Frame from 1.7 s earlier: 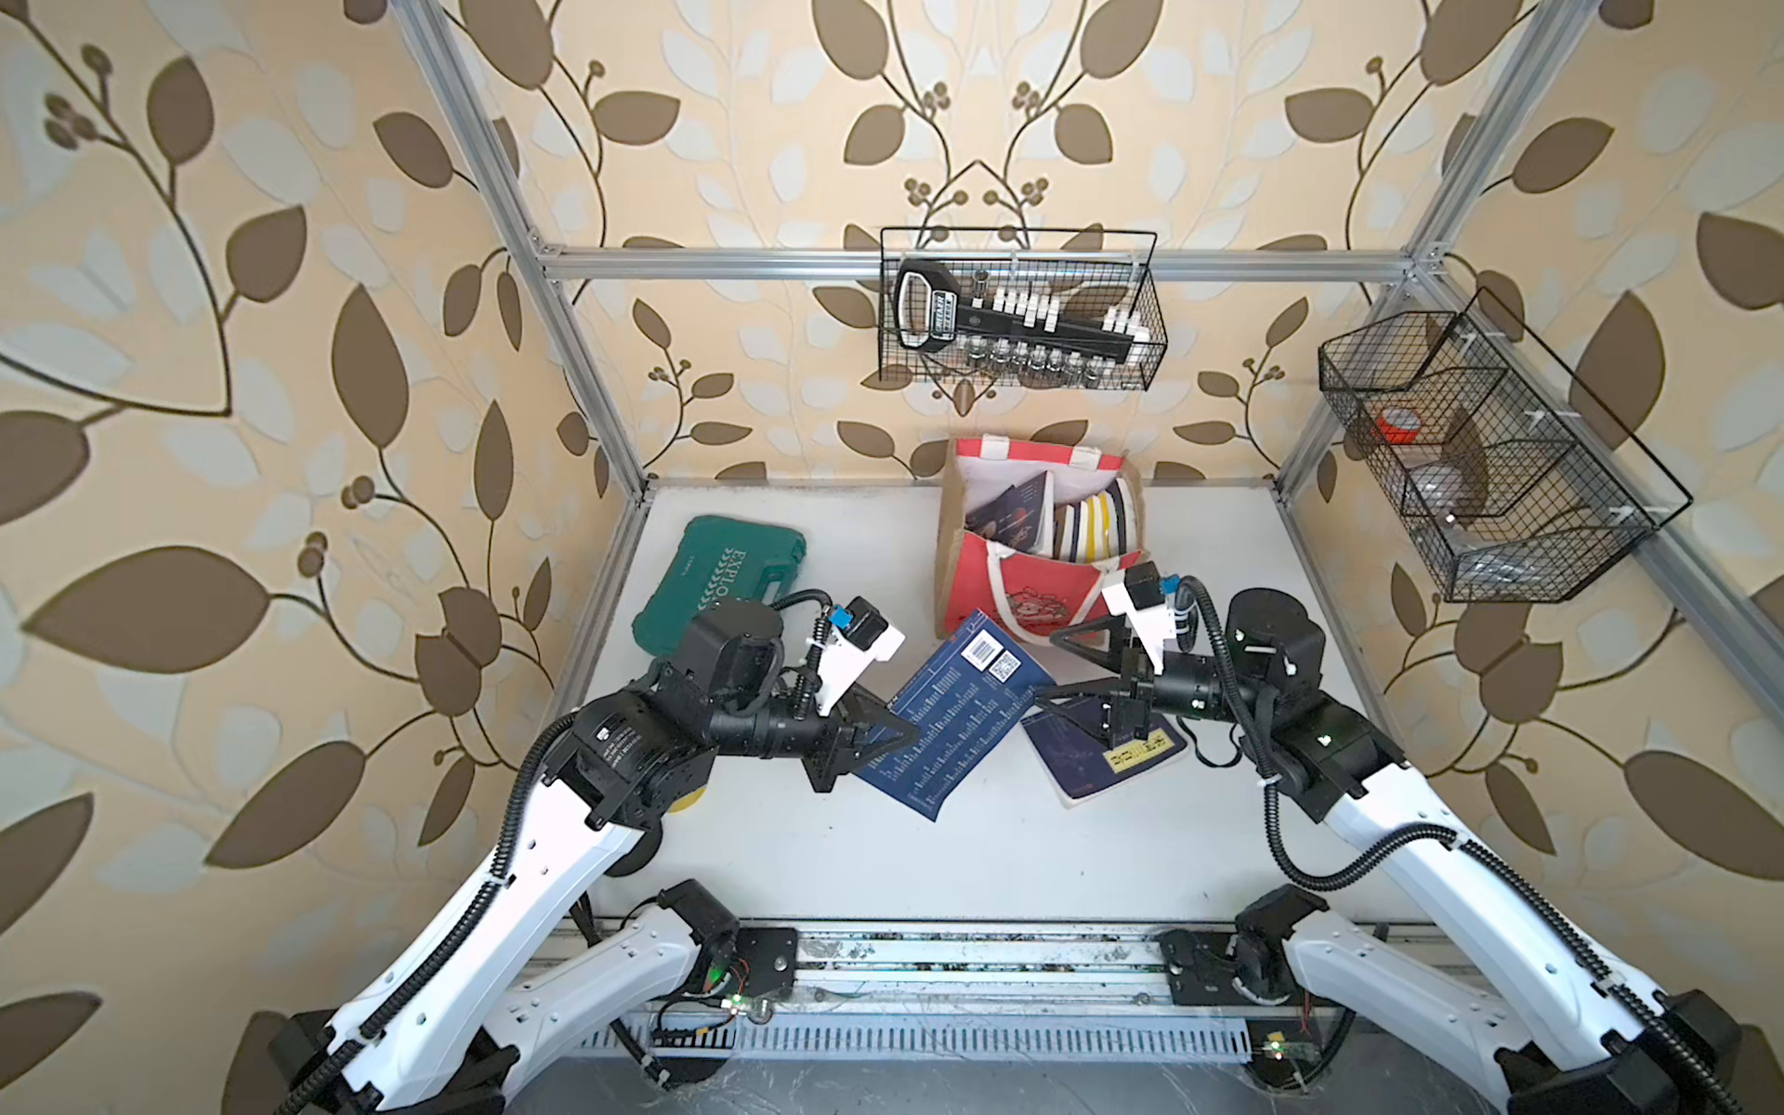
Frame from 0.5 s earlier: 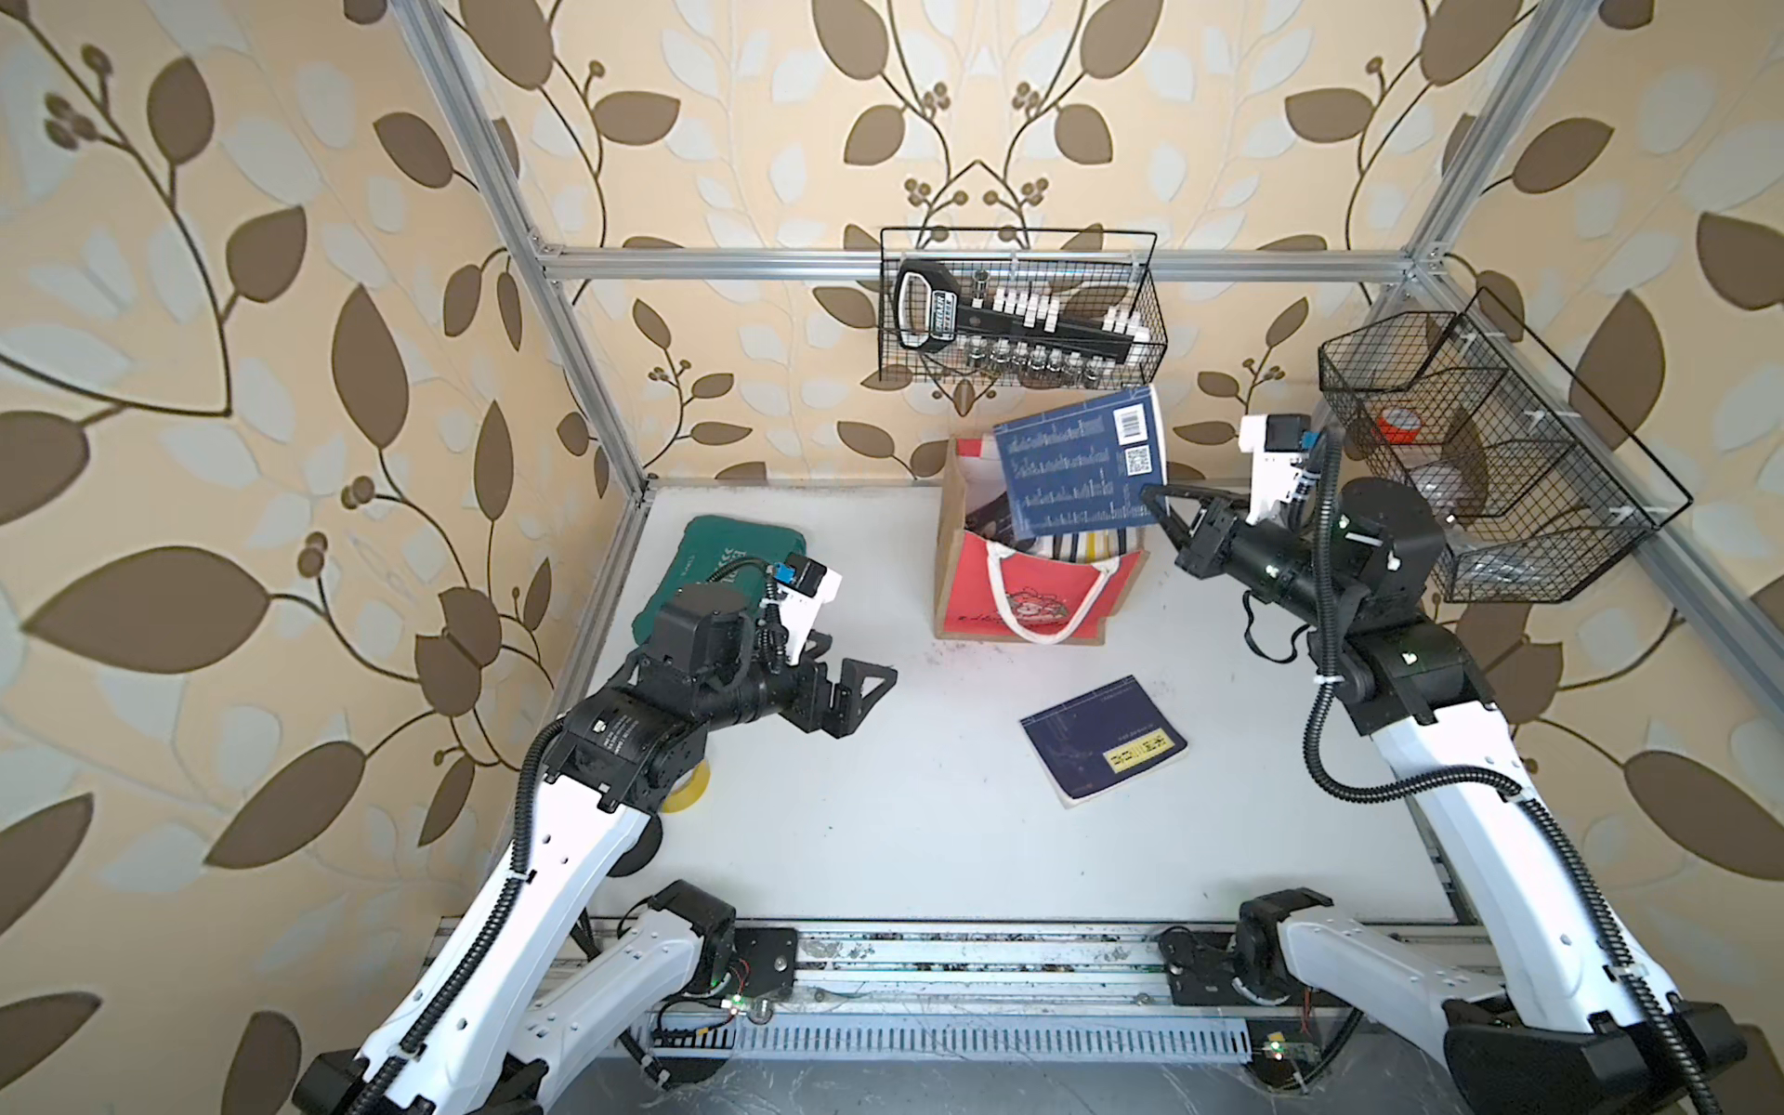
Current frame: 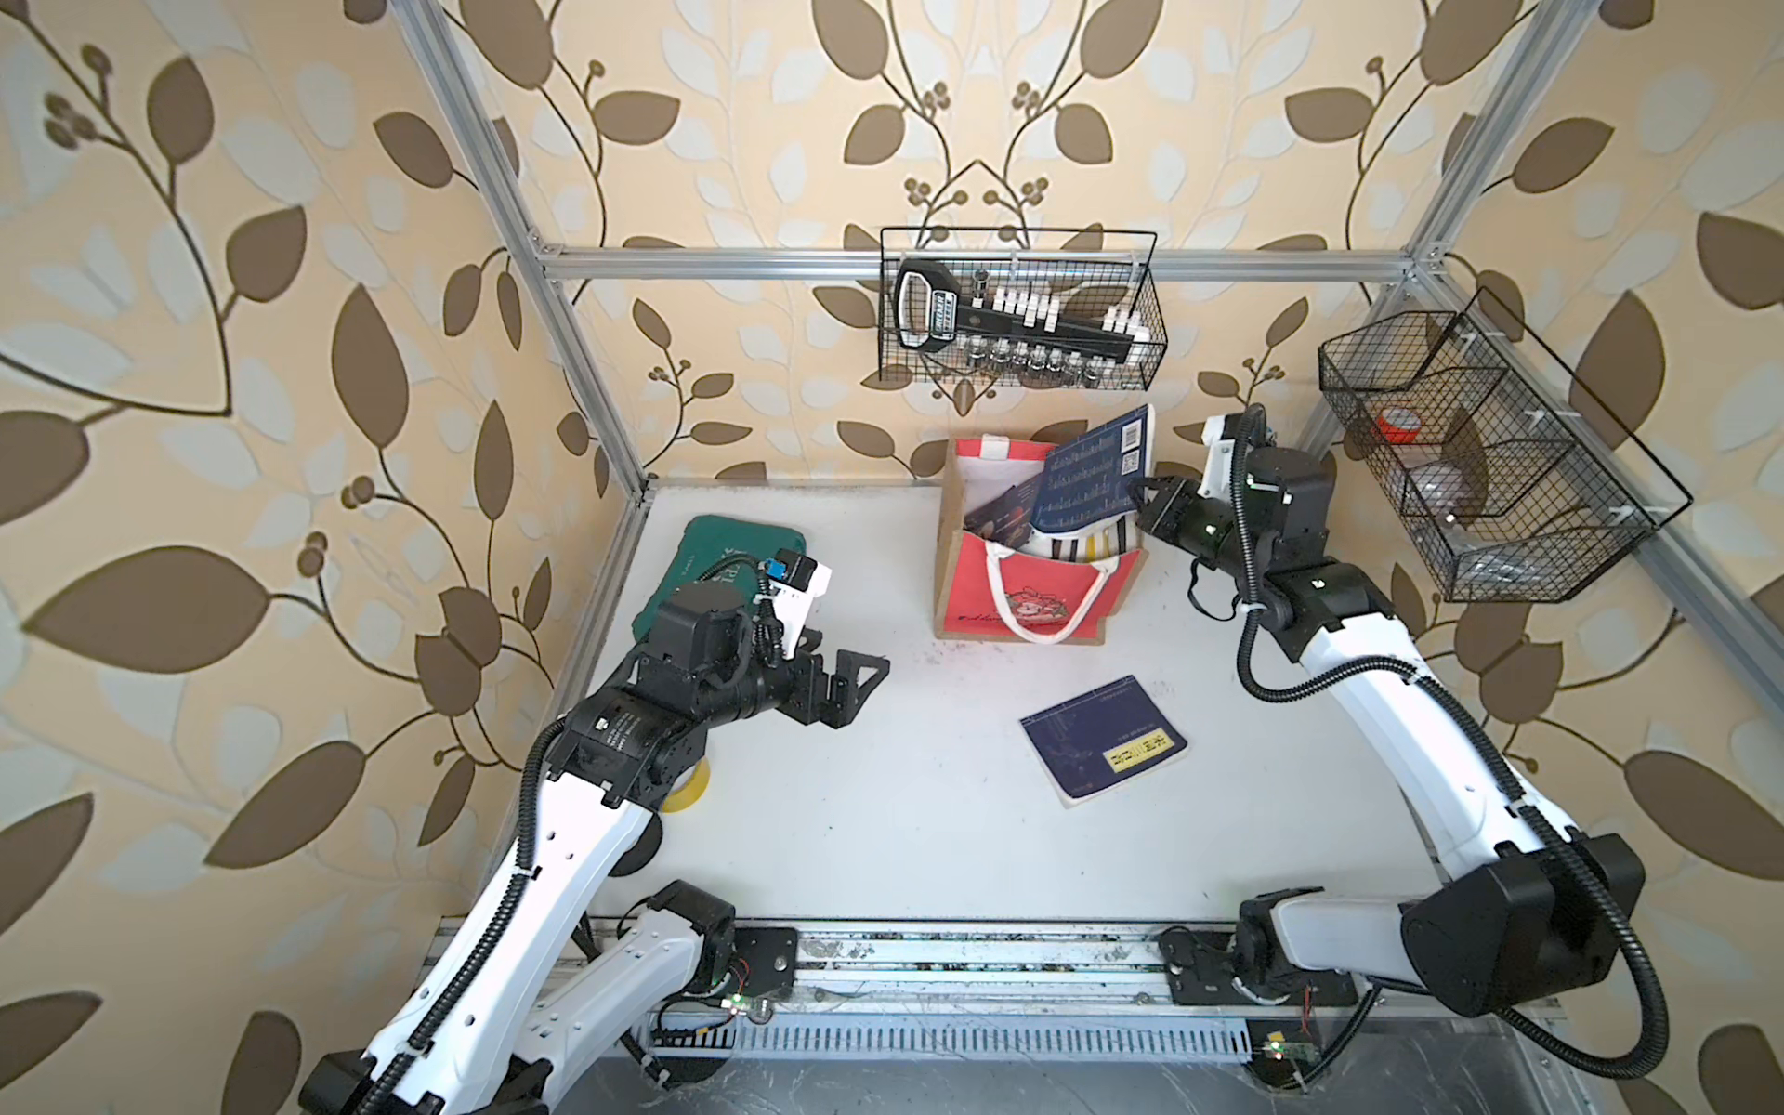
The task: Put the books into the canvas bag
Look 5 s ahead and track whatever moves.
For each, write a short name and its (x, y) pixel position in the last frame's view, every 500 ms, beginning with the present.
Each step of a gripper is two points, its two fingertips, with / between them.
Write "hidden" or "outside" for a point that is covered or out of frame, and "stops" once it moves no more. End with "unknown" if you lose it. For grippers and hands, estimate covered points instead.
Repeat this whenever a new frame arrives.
blue book with white QR label: (1093, 474) (1046, 460) (1023, 466) (1056, 493) (1012, 513) stops
navy book with yellow label: (1101, 736) (1101, 736) (1101, 736) (1101, 736) (1101, 736) (1101, 736) (1101, 736) (1086, 735) (1043, 733) stops
robot's left gripper: (822, 639)/(886, 667) (818, 635)/(883, 661) (818, 636)/(882, 660) (817, 635)/(881, 659) (817, 635)/(881, 658) (844, 642)/(901, 659) (918, 691)/(968, 704) (953, 716)/(1005, 720) (950, 751)/(1003, 742) (948, 758)/(999, 745) (969, 755)/(1001, 745)
robot's right gripper: (1130, 485)/(1133, 486) (1095, 462)/(1098, 463) (1073, 483)/(1075, 484) (1105, 509)/(1107, 510) (1028, 501)/(1054, 509) (1078, 562)/(1136, 571) (1133, 688)/(1191, 723) (1134, 713)/(1189, 751) (1069, 727)/(1116, 743) (1091, 715)/(1140, 736) (1053, 723)/(1097, 733)

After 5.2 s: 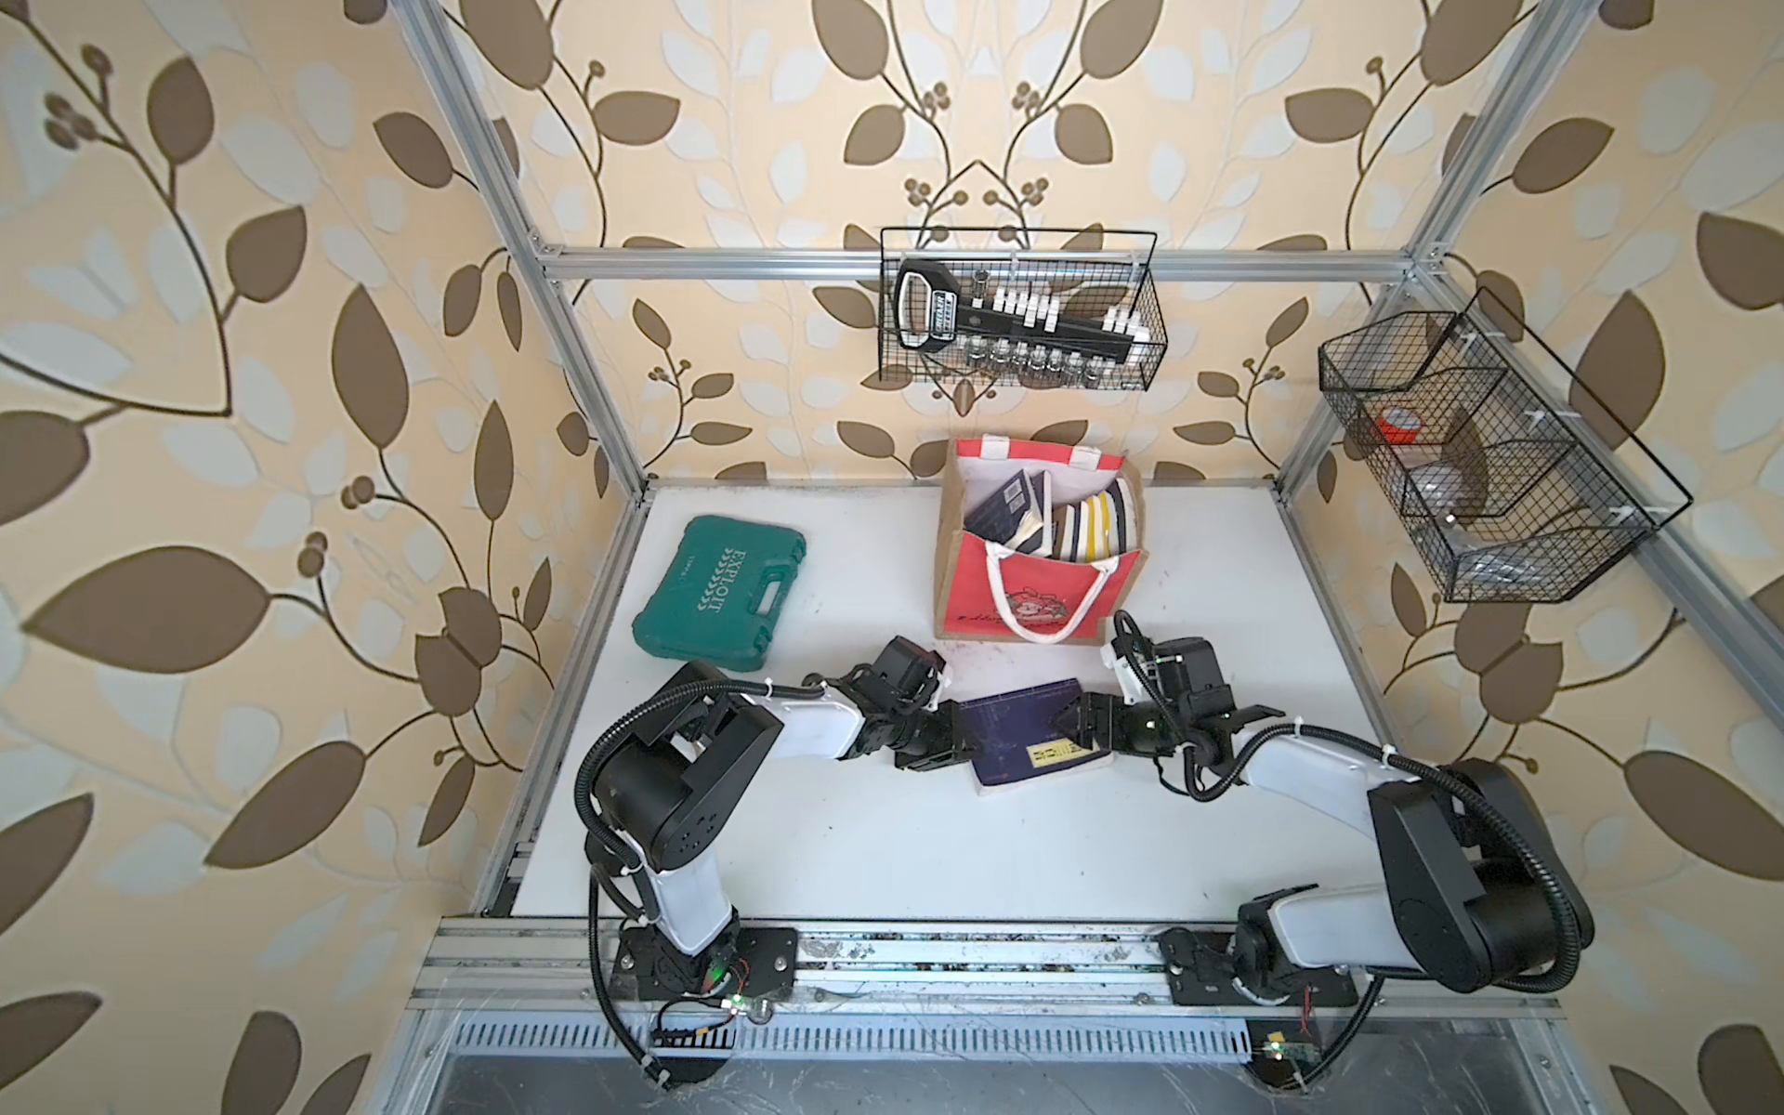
navy book with yellow label: (1031, 733) (1023, 733) (1004, 726) (997, 729) (999, 739) (1000, 718) (1009, 680) (1047, 549) (1052, 474) (1020, 481) (1002, 498)
robot's left gripper: (971, 756)/(984, 752) (962, 749)/(964, 748) (939, 732)/(942, 732) (933, 751)/(935, 751) (939, 748)/(942, 748) (919, 753)/(926, 754) (892, 710)/(954, 725) (887, 675)/(949, 708) (829, 687)/(894, 734) stops
robot's right gripper: (1051, 723)/(1095, 731) (1069, 701)/(1113, 711) (1057, 705)/(1094, 713) (1032, 700)/(1061, 704) (1012, 712)/(1025, 709) (1025, 712)/(1026, 711) (1044, 653)/(1045, 653) (1096, 518)/(1097, 518) (1095, 422)/(1097, 423) (1054, 451)/(1057, 451) (1009, 466)/(1011, 466)

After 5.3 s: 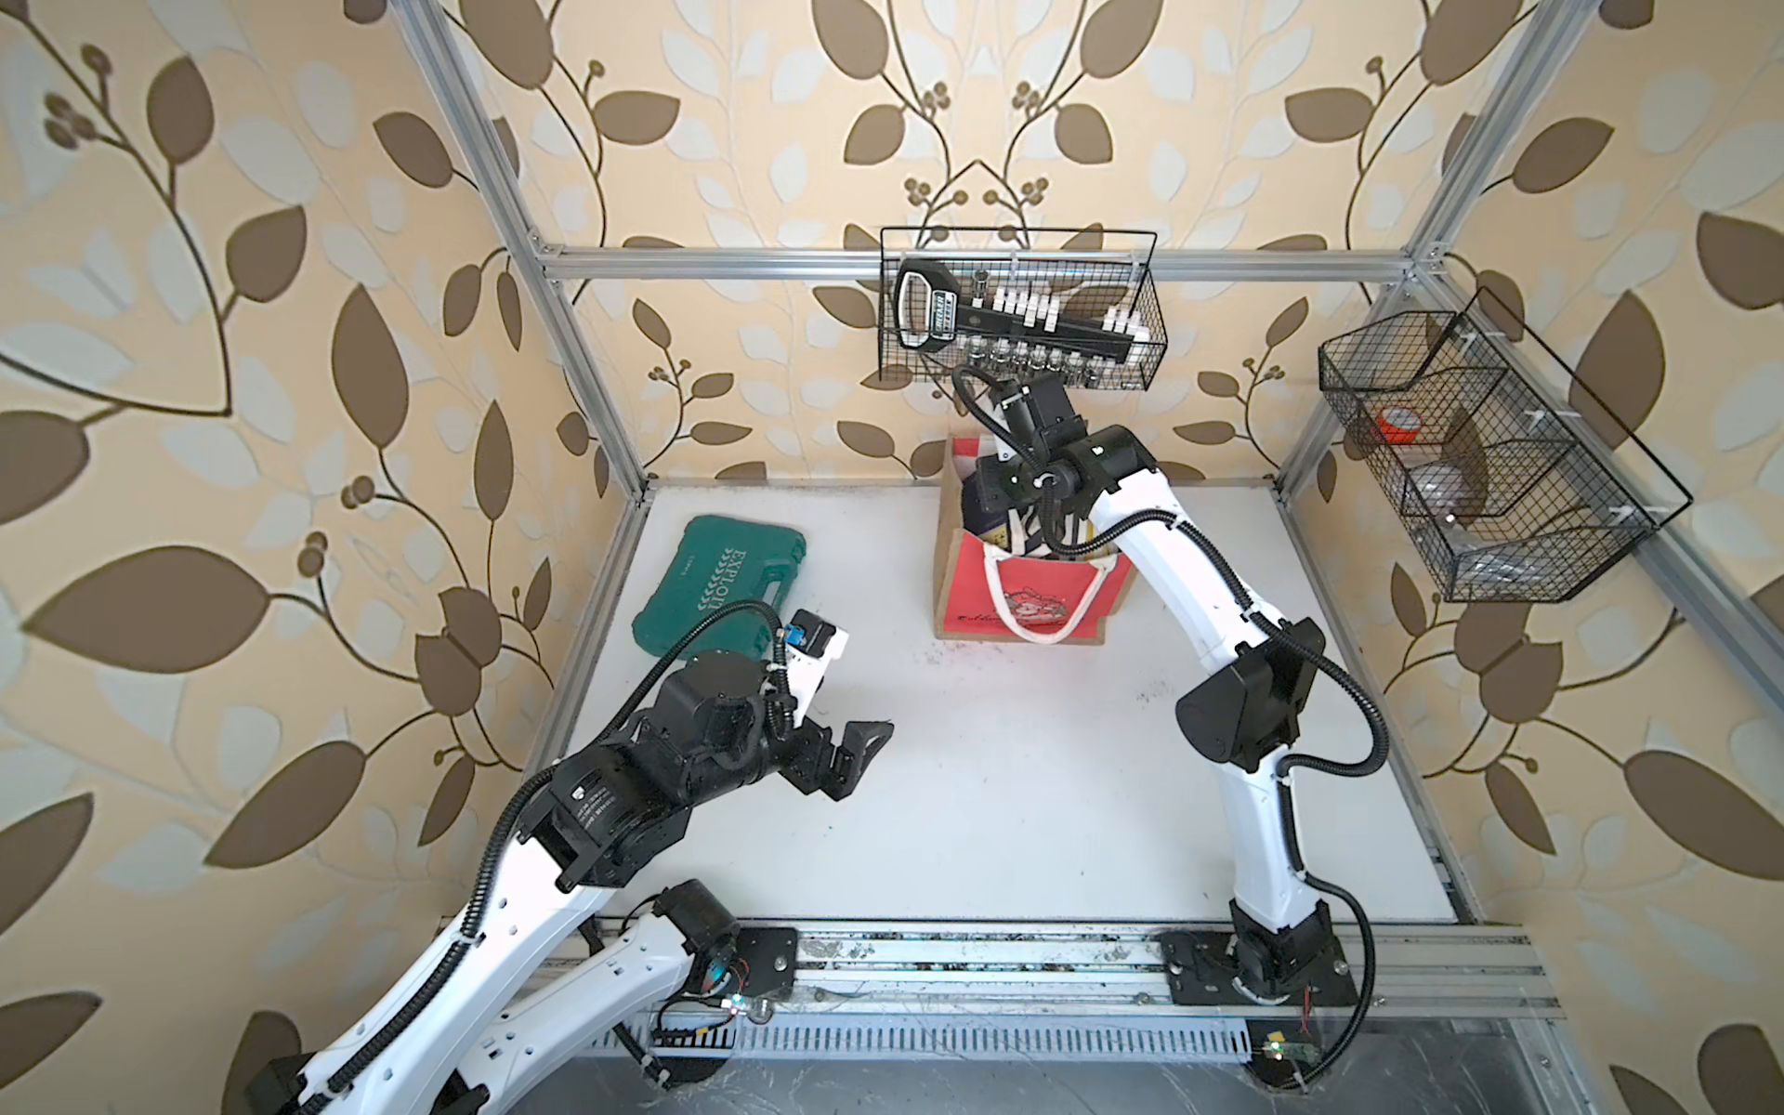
navy book with yellow label: (1001, 507) (1002, 510) (1003, 513) (1003, 513) (1003, 513) (1003, 513) (1003, 518) hidden hidden (881, 532) (883, 539)
red canvas bag: (1037, 541) (1037, 541) (1037, 541) (1037, 541) (1037, 541) (1037, 541) (1031, 541) (996, 546) (960, 551) (915, 568) (906, 571)
robot's left gripper: (824, 684)/(890, 730) (822, 682)/(888, 726) (826, 681)/(892, 720) (828, 677)/(893, 715) (827, 677)/(892, 716) (827, 677)/(892, 715) (825, 677)/(890, 715) (823, 676)/(888, 715) (794, 648)/(869, 661) (763, 634)/(842, 636) (767, 635)/(846, 636)
robot's right gripper: (993, 483)/(997, 483) (968, 492)/(1014, 486) (1050, 475)/(1105, 475) (1032, 494)/(1086, 491) (995, 493)/(1047, 488) (1020, 509)/(1069, 511) (943, 484)/(981, 491) (927, 500)/(966, 504) (882, 529)/(919, 523) (867, 559)/(905, 551) (931, 507)/(973, 500)

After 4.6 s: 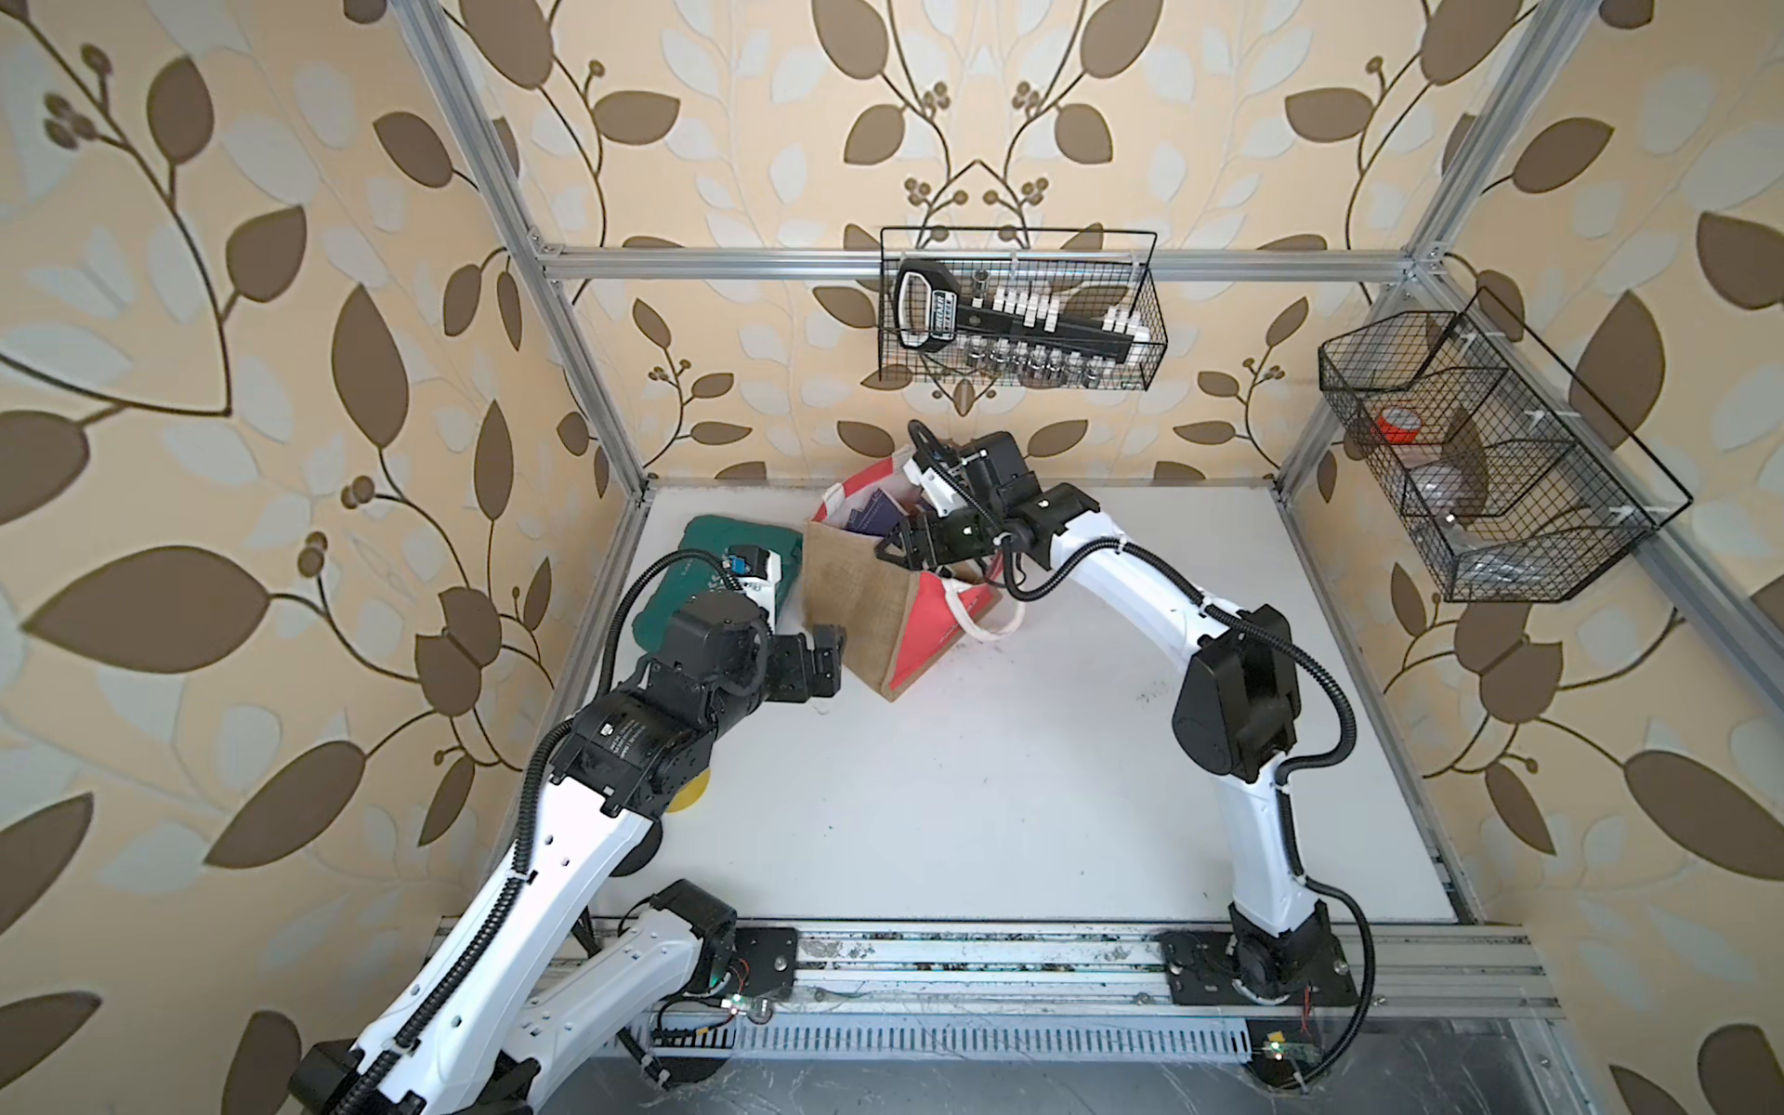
navy book with yellow label: (881, 532) (884, 541) (884, 541) (879, 545) (887, 624) (926, 631) (930, 636) (905, 657) stops
red canvas bag: (906, 571) (906, 571) (906, 571) (908, 571) (929, 598) (978, 620) (986, 646) (961, 677) stops
robot's left gripper: (763, 634)/(843, 635) (768, 634)/(847, 636) (773, 634)/(851, 635) (777, 635)/(854, 636) (784, 637)/(860, 637) (785, 641)/(861, 640) (790, 642)/(865, 641) (798, 644)/(871, 642) (727, 602)/(803, 581) (688, 629)/(759, 612) (677, 658)/(745, 639)
robot's right gripper: (880, 551)/(918, 544) (958, 482)/(1002, 477) (984, 493)/(1016, 489) (998, 499)/(1001, 498) (992, 517)/(994, 516) (1063, 525)/(1066, 525) (1050, 605)/(1053, 605) (1057, 591)/(1094, 591) (1137, 553)/(1205, 565) (1147, 595)/(1214, 597) (1158, 587)/(1225, 590)

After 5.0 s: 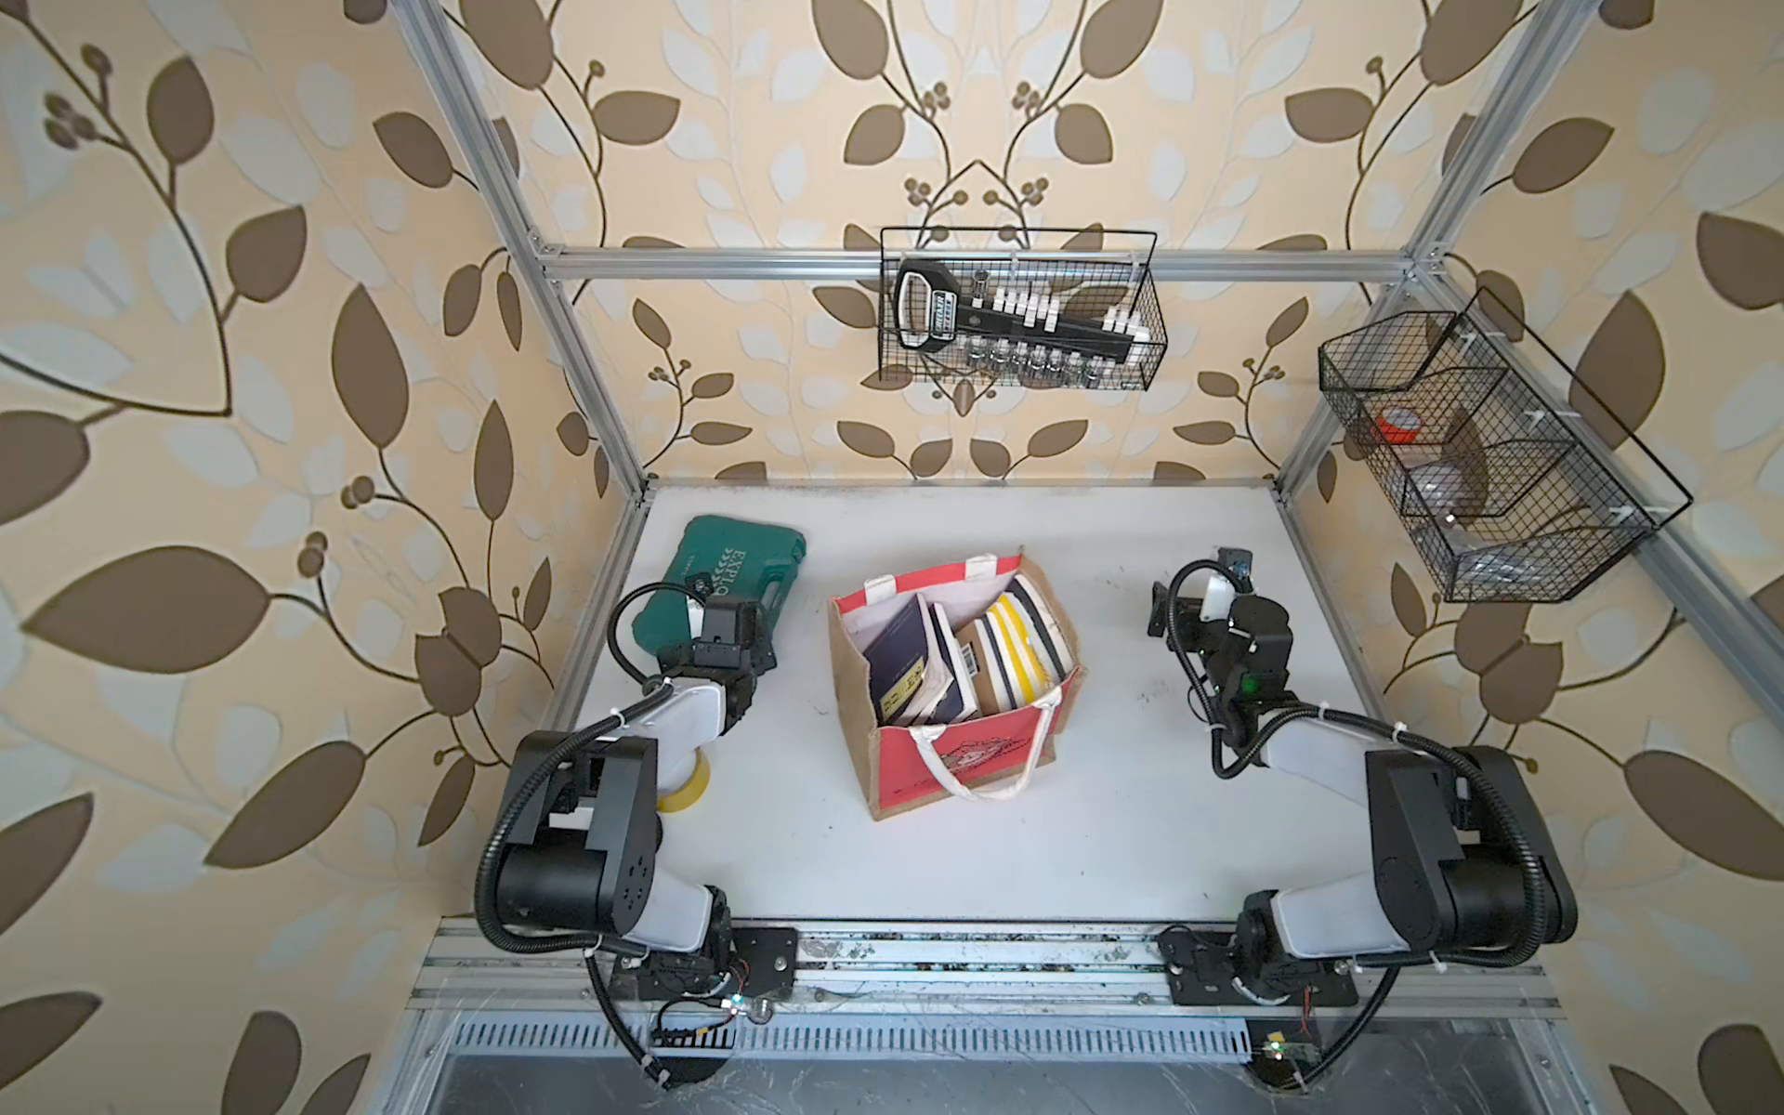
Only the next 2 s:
robot's left gripper: (677, 658)/(745, 639) (707, 655)/(774, 646) stops
robot's right gripper: (1158, 587)/(1225, 590) (1168, 600)/(1238, 608) (1170, 643)/(1241, 654) stops

